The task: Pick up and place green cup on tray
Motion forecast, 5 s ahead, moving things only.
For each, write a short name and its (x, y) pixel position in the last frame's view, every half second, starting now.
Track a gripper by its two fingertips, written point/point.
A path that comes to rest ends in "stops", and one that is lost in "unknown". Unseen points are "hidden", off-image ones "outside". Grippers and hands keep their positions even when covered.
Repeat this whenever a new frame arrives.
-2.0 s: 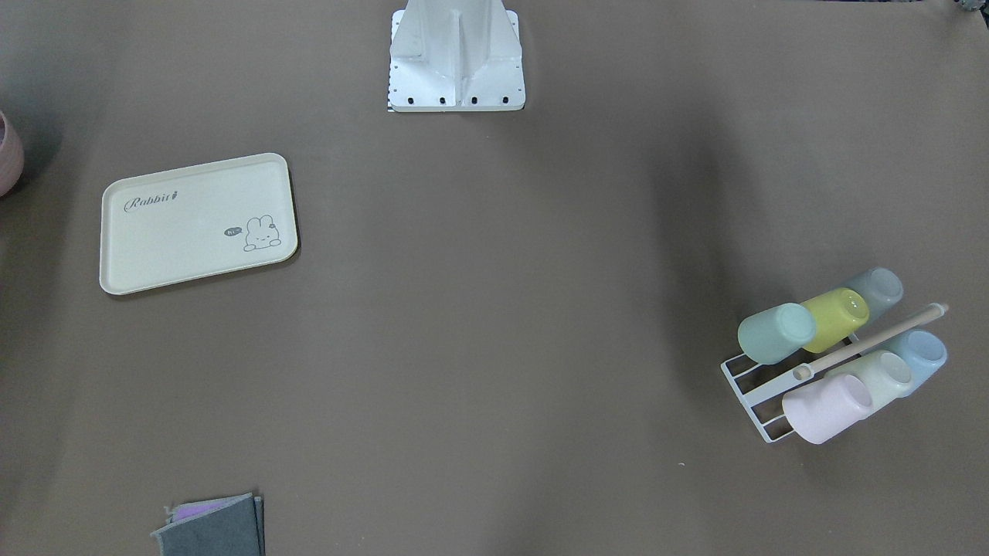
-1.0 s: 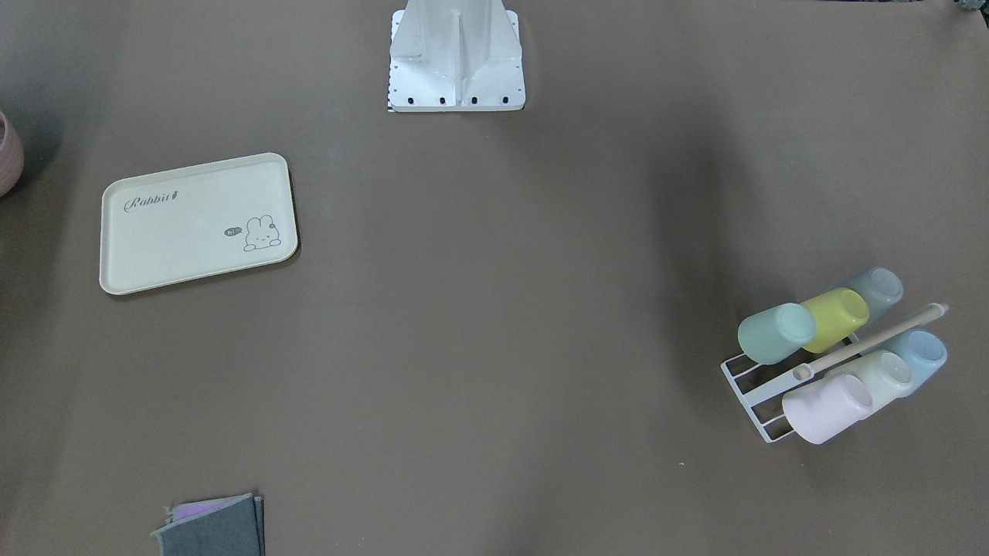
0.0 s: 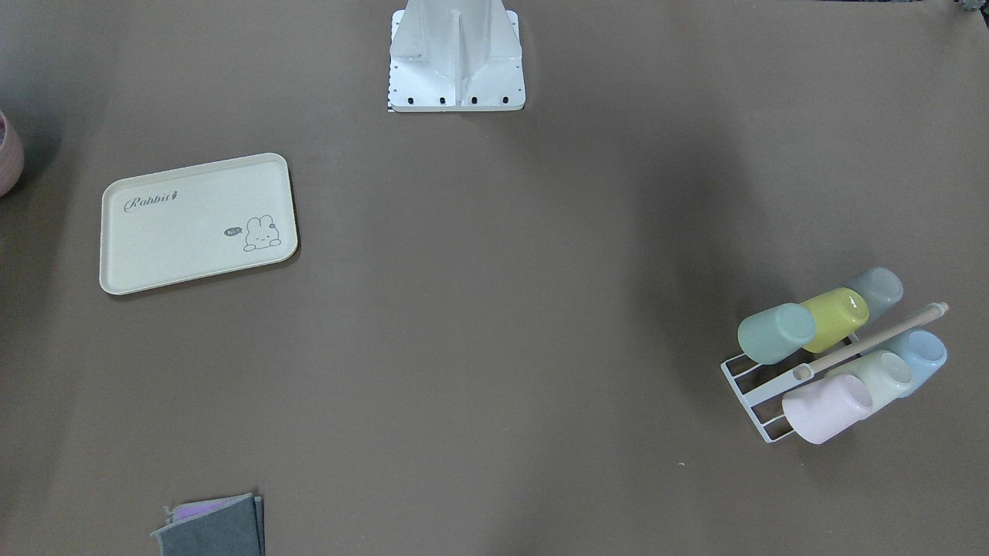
robot's left gripper: outside outside outside outside outside/(975, 239) outside/(922, 244) (863, 285)/(840, 256) (791, 301)/(805, 270) (793, 308)/(824, 274) (767, 319)/(811, 283) (755, 329)/(798, 295)
robot's right gripper: outside outside outside outside (20, 239)/outside (94, 251)/(32, 249) (117, 238)/(61, 245) (119, 221)/(68, 231) (126, 223)/(84, 232) (112, 227)/(108, 228) (121, 219)/(118, 220)

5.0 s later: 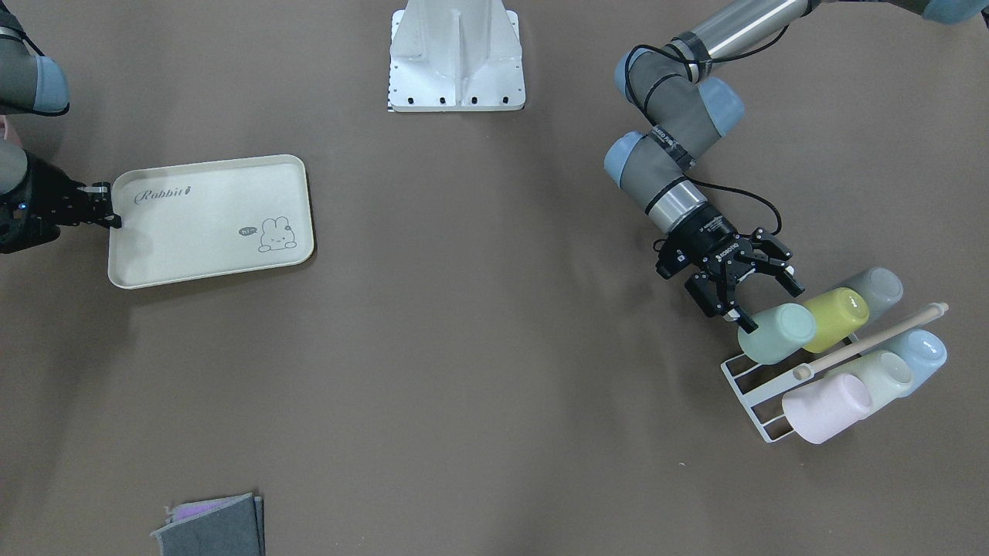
white rabbit tray: (212, 221) (270, 247) (340, 283) (420, 305) (455, 297) (461, 274) stops
mint green cup: (776, 332) (776, 332) (776, 332) (777, 333) (779, 334) (780, 334) (780, 334) (783, 334) (787, 334) (791, 331) (802, 319)
robot's left gripper: (755, 329)/(798, 295) (752, 340)/(794, 308) (753, 342)/(796, 310) (755, 344)/(797, 313) (759, 349)/(801, 317) (763, 350)/(804, 319) (765, 351)/(805, 320) (771, 351)/(803, 327) (775, 351)/(804, 328) (779, 350)/(810, 326) (788, 341)/(820, 318)
robot's right gripper: (121, 219)/(118, 220) (158, 223)/(155, 224) (244, 268)/(242, 268) (336, 295)/(333, 295) (366, 283)/(363, 283) (370, 264)/(367, 265) (370, 253)/(368, 254) (372, 253)/(369, 254) (373, 253)/(370, 253) (380, 250)/(358, 254) (319, 259)/(270, 262)

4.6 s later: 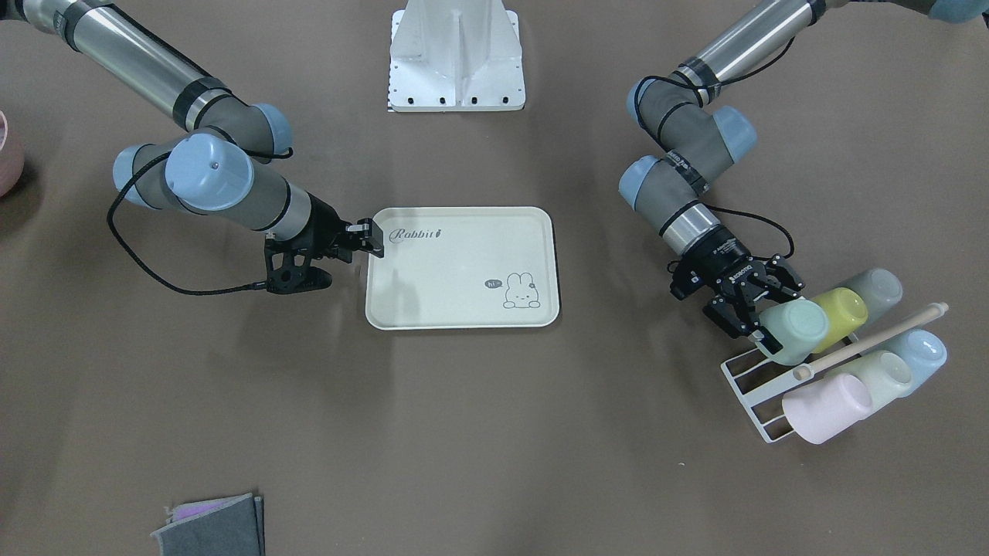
mint green cup: (791, 330) (804, 317) (816, 304) (790, 305) (765, 306) (712, 294) (648, 277) (588, 262) (530, 249) (473, 237) (461, 241)
robot's left gripper: (779, 349)/(810, 326) (790, 339)/(822, 316) (802, 324)/(837, 299) (802, 312)/(840, 287) (744, 318)/(788, 303) (702, 314)/(742, 312) (638, 288)/(661, 296) (574, 264)/(575, 266) (529, 250)/(511, 230) (482, 256)/(457, 222) (463, 283)/(443, 247)
robot's right gripper: (379, 251)/(353, 255) (301, 260)/(251, 262) (119, 271)/(56, 274) outside outside outside outside outside stops

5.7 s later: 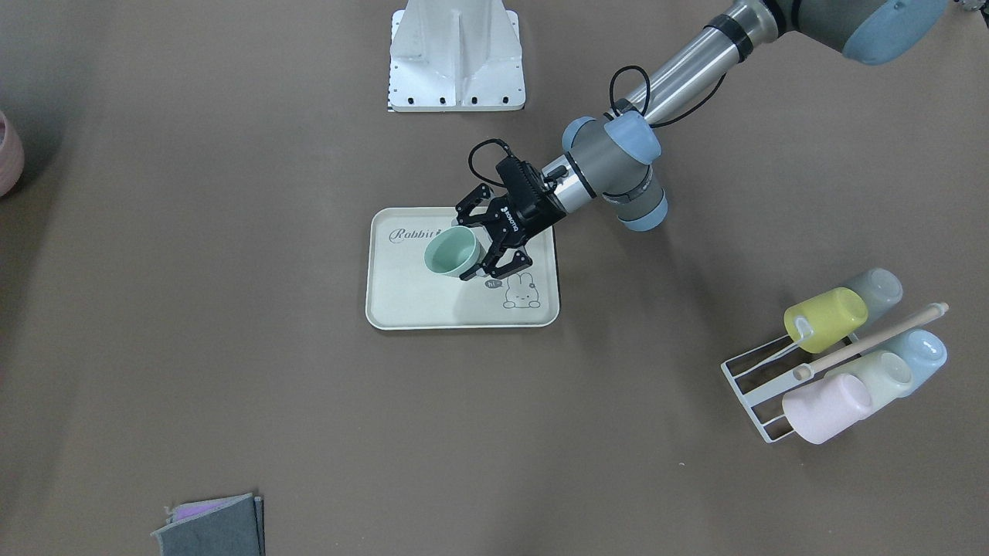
mint green cup: (454, 252) (466, 251) (477, 250) (487, 249) stops
robot's left gripper: (460, 274)/(443, 241) (450, 264)/(436, 231) (454, 269)/(439, 236) (500, 276)/(479, 232) (510, 268)/(489, 224) (513, 256)/(488, 210) (570, 289)/(529, 247) (721, 325)/(656, 289) (932, 327)/(844, 287) outside/(983, 246) outside

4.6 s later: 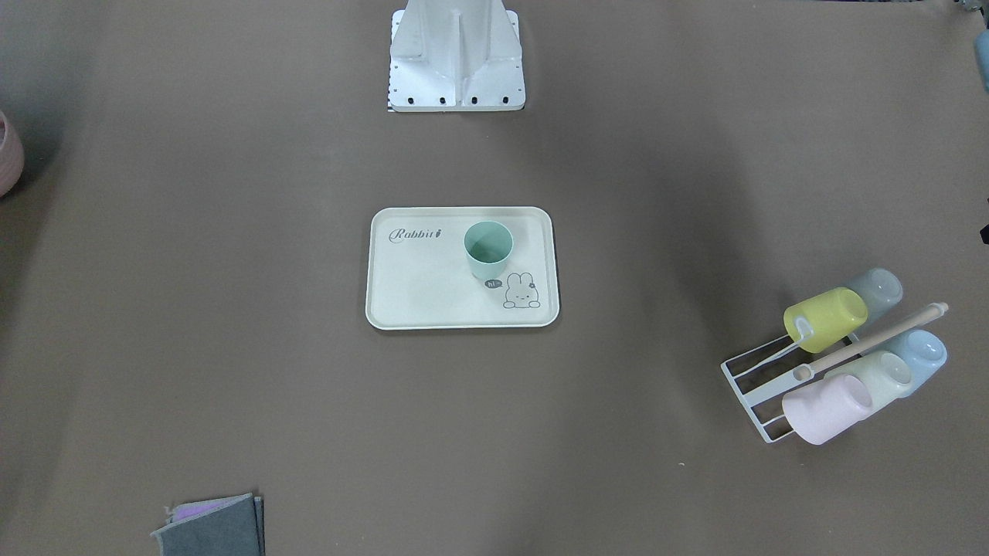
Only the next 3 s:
robot's left gripper: outside/(984, 239) outside outside outside stops

